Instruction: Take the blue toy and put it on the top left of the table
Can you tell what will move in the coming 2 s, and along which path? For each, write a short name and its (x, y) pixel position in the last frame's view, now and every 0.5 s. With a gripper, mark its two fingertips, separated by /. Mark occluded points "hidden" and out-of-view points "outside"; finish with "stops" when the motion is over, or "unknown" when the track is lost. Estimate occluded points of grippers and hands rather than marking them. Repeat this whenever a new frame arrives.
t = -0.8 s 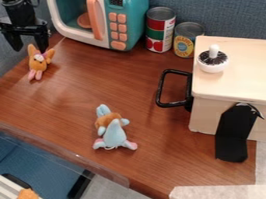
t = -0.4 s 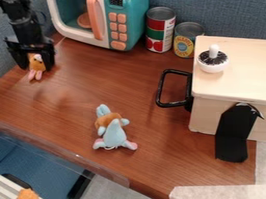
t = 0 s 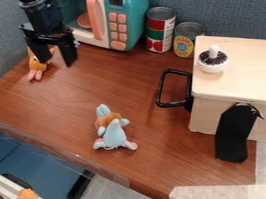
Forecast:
blue plush elephant: (112, 130) (112, 130) (110, 124) (105, 110) (99, 95)
black robot gripper: (44, 63)/(69, 66) (73, 98)/(100, 110) (91, 115)/(116, 129) (90, 104)/(111, 114) (89, 93)/(106, 98)

